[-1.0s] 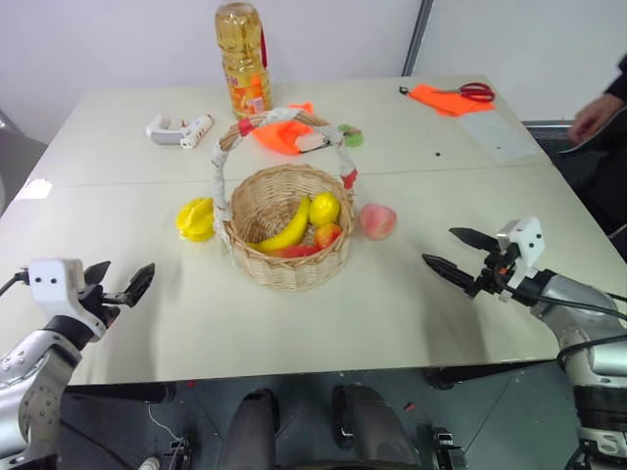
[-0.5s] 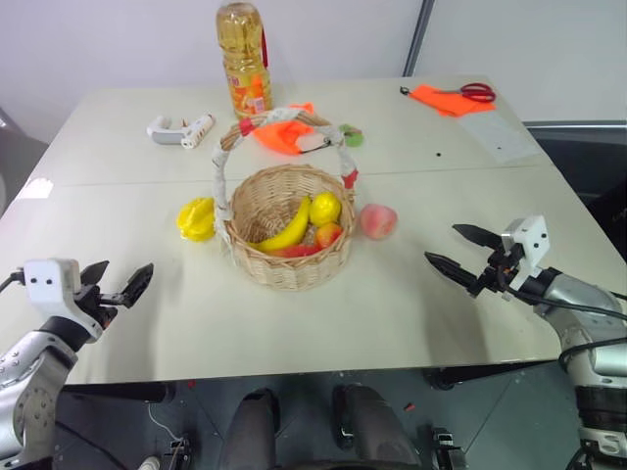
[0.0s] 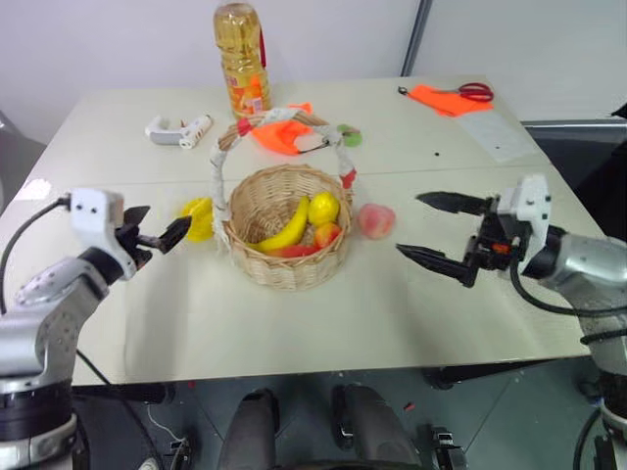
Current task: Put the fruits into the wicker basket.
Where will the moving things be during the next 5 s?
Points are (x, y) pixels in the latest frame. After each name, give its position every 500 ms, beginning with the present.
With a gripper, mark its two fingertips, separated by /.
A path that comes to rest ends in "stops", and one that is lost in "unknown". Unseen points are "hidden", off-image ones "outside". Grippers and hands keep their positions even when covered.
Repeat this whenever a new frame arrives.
yellow star fruit: (198, 219) (198, 219) (198, 219) (214, 219) (241, 217) (291, 211) (265, 216) (265, 219) (265, 222) stops
pink peach: (377, 221) (377, 221) (377, 221) (377, 221) (377, 221) (377, 221) (377, 221) (388, 221) (402, 221) (302, 202) (301, 221)
wicker basket: (288, 211) (288, 211) (288, 211) (294, 205) (303, 193) (291, 212) stops
left gripper: (150, 207)/(191, 216) (166, 208)/(203, 218) (181, 209)/(215, 220) (199, 211)/(231, 228) (221, 210)/(255, 236) (277, 198)/(306, 227) (233, 223)/(258, 259) stops
right gripper: (415, 197)/(396, 246) (392, 203)/(374, 257) (368, 208)/(353, 268) (365, 202)/(352, 263) (370, 192)/(357, 253) (375, 190)/(359, 247) (403, 201)/(376, 227) (403, 200)/(378, 227) (408, 202)/(386, 232) (309, 179)/(283, 216) (361, 190)/(335, 229)

